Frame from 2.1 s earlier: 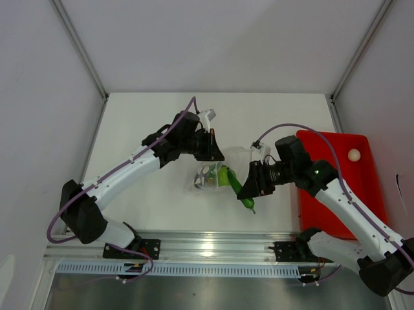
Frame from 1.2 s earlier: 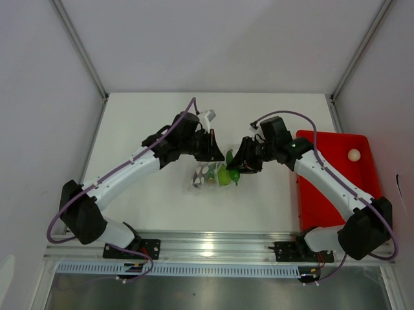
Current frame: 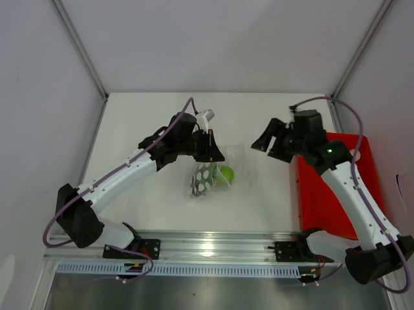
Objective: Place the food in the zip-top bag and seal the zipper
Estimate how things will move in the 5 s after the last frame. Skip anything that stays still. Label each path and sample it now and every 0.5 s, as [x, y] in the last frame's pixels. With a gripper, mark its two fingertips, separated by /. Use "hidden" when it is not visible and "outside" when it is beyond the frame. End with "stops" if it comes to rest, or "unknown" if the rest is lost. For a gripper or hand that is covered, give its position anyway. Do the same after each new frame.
robot's left gripper: [224, 159]/[224, 159] [224, 159]/[224, 159] [223, 158]/[223, 158] [226, 161]/[226, 161] [230, 161]/[230, 161] [231, 163]/[231, 163] stops
robot's right gripper: [253, 146]/[268, 153] [326, 149]/[342, 165] [341, 158]/[355, 173] [342, 159]/[357, 171] [341, 153]/[357, 162] [344, 151]/[360, 159] [347, 151]/[361, 158] [349, 150]/[360, 156] [339, 152]/[350, 157] [313, 140]/[326, 144] [249, 153]/[262, 151]

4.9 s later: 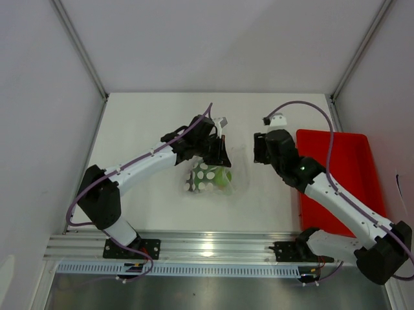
clear zip-top bag with white dots: [218, 172] [217, 173] [215, 173] [218, 174] [223, 179] [225, 190] [226, 198] [232, 204] [228, 208] [226, 209] [224, 210]
long green chili pepper: [212, 176] [211, 176] [210, 176] [211, 177] [218, 181] [225, 190] [235, 196] [235, 203] hidden hidden hidden
white egg: hidden hidden [234, 181] [234, 182] [240, 190] [240, 206] [227, 213] [220, 223] [213, 225] [209, 224] [206, 223]
round light green fruit: [223, 178] [222, 178] [220, 178] [221, 179] [228, 184] [233, 197] [228, 205] [225, 215] [219, 216] [219, 217] hidden
dark green bell pepper: [204, 176] [204, 176] [204, 176] [205, 176] [212, 180] [225, 188] [237, 195] [239, 204] [239, 210] stops
purple eggplant: [192, 180] [192, 180] [191, 180] [191, 180] [199, 185] [207, 196] hidden hidden hidden hidden hidden
robot's left gripper: [230, 166]/[230, 166] [230, 165]/[230, 165] [230, 164]/[230, 164] [231, 165]/[231, 165] [235, 170]/[235, 170] [231, 178]/[231, 178] [232, 186]/[232, 186] [234, 202]/[234, 202] [229, 193]/[238, 206] [229, 197]/[237, 216] [229, 201]/[237, 218]
robot's right gripper: [257, 149]/[270, 147] [232, 170]/[243, 166] [226, 173]/[247, 167] [244, 164]/[267, 162] [255, 180]/[271, 179] [252, 192]/[257, 192] [242, 204]/[242, 204] [244, 194]/[244, 194] [242, 195]/[242, 195] stops

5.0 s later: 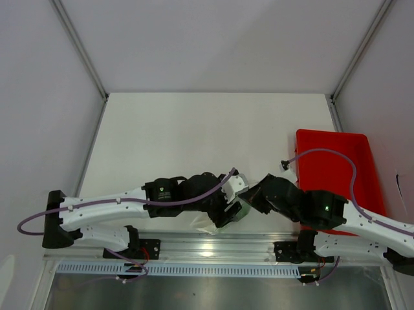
clear zip-top bag with white dots: [224, 210] [224, 209] [217, 200] [213, 206] [210, 208] [211, 209] [213, 211] [214, 211] [217, 209] [227, 208] [219, 219]
long green chili pepper: hidden [232, 212] [224, 206] [219, 214] [218, 213] [220, 215] [222, 218] [222, 218] [227, 212] [241, 212] [230, 227]
white egg: [206, 223] [208, 223] [198, 215] [191, 224] [188, 224] [189, 226] [190, 227] [190, 227] [195, 220] [210, 212] [197, 223]
round light green fruit: hidden [221, 218] [211, 211] [206, 221] [205, 221] [206, 223] [207, 225] [208, 225] [212, 218] [225, 212] [213, 224]
dark green bell pepper: [238, 209] [239, 209] [232, 202] [230, 212] [230, 213] [232, 216] [234, 219] [235, 219] [238, 214] [252, 209] [241, 225]
purple eggplant: hidden hidden [215, 218] [212, 229] hidden hidden [216, 233] [216, 233] [225, 222] hidden hidden
robot's left gripper: [229, 201]/[237, 218] [230, 201]/[230, 201] [219, 191]/[219, 191] [213, 199]/[213, 199] [213, 202]/[213, 202] [214, 204]/[214, 204] [214, 204]/[214, 204] [215, 205]/[215, 205] [215, 203]/[215, 203] [219, 181]/[223, 192] [232, 185]/[234, 192]
robot's right gripper: [240, 194]/[240, 194] [238, 188]/[250, 198] [247, 188]/[266, 187] [243, 189]/[255, 178] [240, 191]/[245, 177] [239, 189]/[240, 185] [241, 193]/[242, 180] [241, 189]/[241, 178] [241, 185]/[241, 185] [236, 192]/[236, 192] [224, 203]/[224, 203]

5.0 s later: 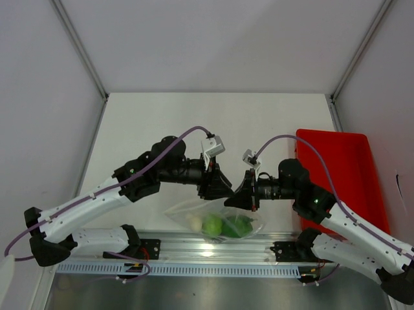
clear zip-top bag with white dots: [219, 220] [219, 219] [220, 219] [225, 220] [235, 218] [245, 213] [248, 209] [245, 198] [249, 188] [249, 189] [248, 185]
long green chili pepper: [230, 228] [229, 228] [228, 229] [231, 229] [240, 227] [252, 222] [255, 219] [256, 205] [257, 195] [257, 197] [265, 195]
white egg: [196, 223] [195, 221] [196, 220] [199, 221] [209, 222] [222, 222] [224, 219] [229, 213] [231, 206] [228, 207] [228, 199]
round light green fruit: [212, 225] [212, 223] [212, 224] [215, 225] [224, 226] [237, 224] [240, 221] [243, 211] [245, 202] [243, 204] [243, 199]
dark green bell pepper: [240, 225] [239, 227] [239, 227] [241, 227] [251, 225] [262, 220] [265, 216] [267, 202] [267, 191] stops
robot's left gripper: [232, 185]/[234, 192] [230, 186]/[233, 193] [231, 190]/[232, 192] [232, 192]/[233, 192] [231, 194]/[231, 195] [227, 197]/[227, 198] [219, 200]/[219, 200] [212, 205]/[213, 205] [204, 210]/[204, 210] [198, 204]/[203, 209] [179, 178]/[199, 188]
robot's right gripper: [224, 203]/[224, 203] [224, 202]/[224, 202] [224, 201]/[224, 201] [227, 201]/[227, 201] [231, 199]/[231, 199] [242, 188]/[242, 188] [248, 181]/[248, 181] [255, 170]/[255, 170] [260, 157]/[260, 157] [256, 160]/[256, 160] [248, 158]/[248, 158]

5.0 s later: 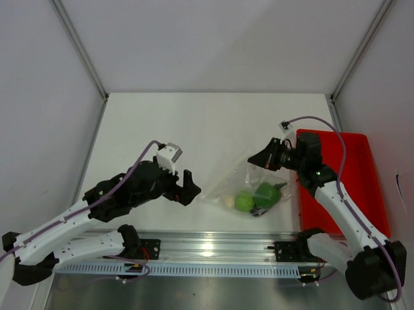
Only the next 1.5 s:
clear zip-top bag with white dots: [248, 187] [240, 166] [237, 161] [236, 161]
long green chili pepper: [266, 196] [255, 180] [252, 170] [251, 169]
white egg: [229, 201] [219, 180] [214, 172] [215, 170]
round light green fruit: [244, 201] [232, 184] [230, 174] [231, 172]
dark green bell pepper: [267, 195] [254, 176] [249, 165] [249, 163]
purple eggplant: [266, 206] [257, 189] [256, 174] [256, 172]
robot's left gripper: [180, 178]/[200, 189] [174, 180]/[194, 190] [172, 183]/[191, 192] [180, 186]/[198, 195]
robot's right gripper: [249, 159]/[249, 159] [238, 131]/[238, 131] [230, 130]/[246, 133] [252, 157]/[274, 157]

